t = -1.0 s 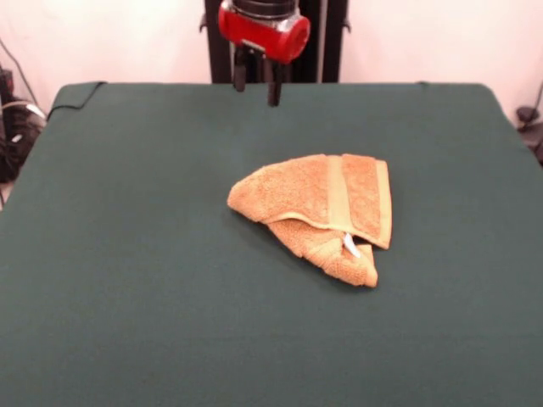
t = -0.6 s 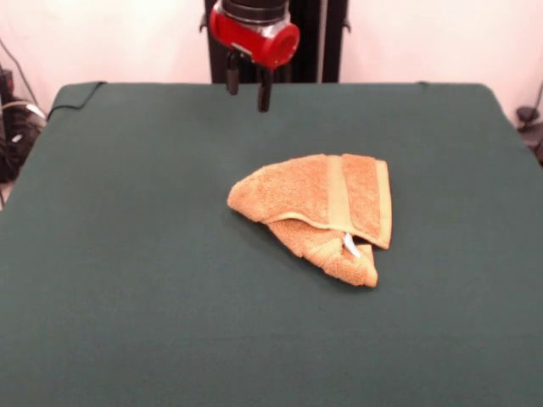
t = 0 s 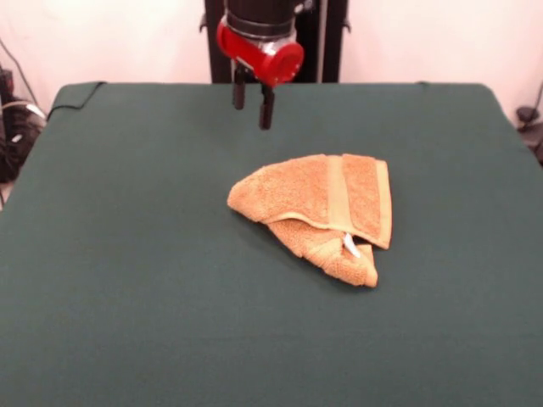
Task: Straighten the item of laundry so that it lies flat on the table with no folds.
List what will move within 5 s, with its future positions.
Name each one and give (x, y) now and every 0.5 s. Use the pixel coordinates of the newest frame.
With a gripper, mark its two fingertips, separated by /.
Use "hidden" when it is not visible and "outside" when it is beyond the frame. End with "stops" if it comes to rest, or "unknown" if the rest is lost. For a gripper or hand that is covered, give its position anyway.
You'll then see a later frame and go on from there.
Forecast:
gripper: (265, 134)/(247, 119) (269, 155)/(254, 137) (280, 179)/(267, 159) (293, 207)/(281, 187) (297, 222)/(286, 201) (307, 221)/(296, 200) (323, 223)/(313, 201) (334, 224)/(322, 202) (337, 225)/(326, 203) (338, 229)/(327, 208) (333, 240)/(323, 218)

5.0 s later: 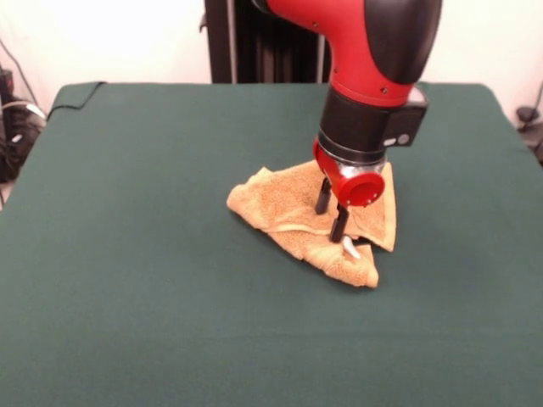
orange towel: (322, 215) (322, 216) (322, 216) (323, 218) (323, 218) (324, 217) (324, 217) (324, 219) (332, 227) (371, 242) (392, 242)
gripper: (333, 241)/(323, 219) (334, 242)/(323, 221) (334, 242)/(323, 220) (332, 239)/(324, 222) (327, 229)/(327, 229) (329, 227)/(329, 227) (329, 228)/(329, 228) (329, 230)/(329, 230) (337, 239)/(336, 239) (378, 250)/(378, 250) (416, 247)/(416, 247)

